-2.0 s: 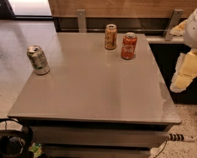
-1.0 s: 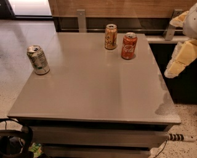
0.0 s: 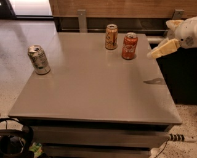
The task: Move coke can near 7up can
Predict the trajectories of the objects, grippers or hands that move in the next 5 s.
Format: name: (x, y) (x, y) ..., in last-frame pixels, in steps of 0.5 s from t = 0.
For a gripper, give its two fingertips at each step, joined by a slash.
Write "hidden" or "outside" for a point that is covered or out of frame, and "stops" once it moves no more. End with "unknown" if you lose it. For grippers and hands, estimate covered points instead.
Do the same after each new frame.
robot gripper: (149, 56)/(167, 23) (142, 55)/(162, 27) (140, 54)/(160, 28) (135, 55)/(154, 31) (131, 55)/(149, 35) (126, 55)/(143, 36) (121, 54)/(135, 38) (121, 51)/(128, 40) (120, 49)/(126, 41) stops

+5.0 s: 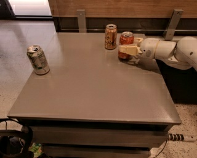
red coke can: (126, 46) (121, 41) (111, 40) (99, 45) (86, 49) (76, 53) (69, 57) (58, 61) (50, 66) (48, 70) (47, 71)
robot gripper: (119, 48)/(125, 40) (114, 44)/(120, 35) (104, 44)/(110, 35) (91, 49)/(98, 38) (79, 53)/(85, 42) (68, 58)/(75, 46) (61, 62)/(67, 50) (50, 67)/(57, 54) (41, 71)/(49, 58) (38, 75)/(46, 61) (38, 76)/(45, 63)

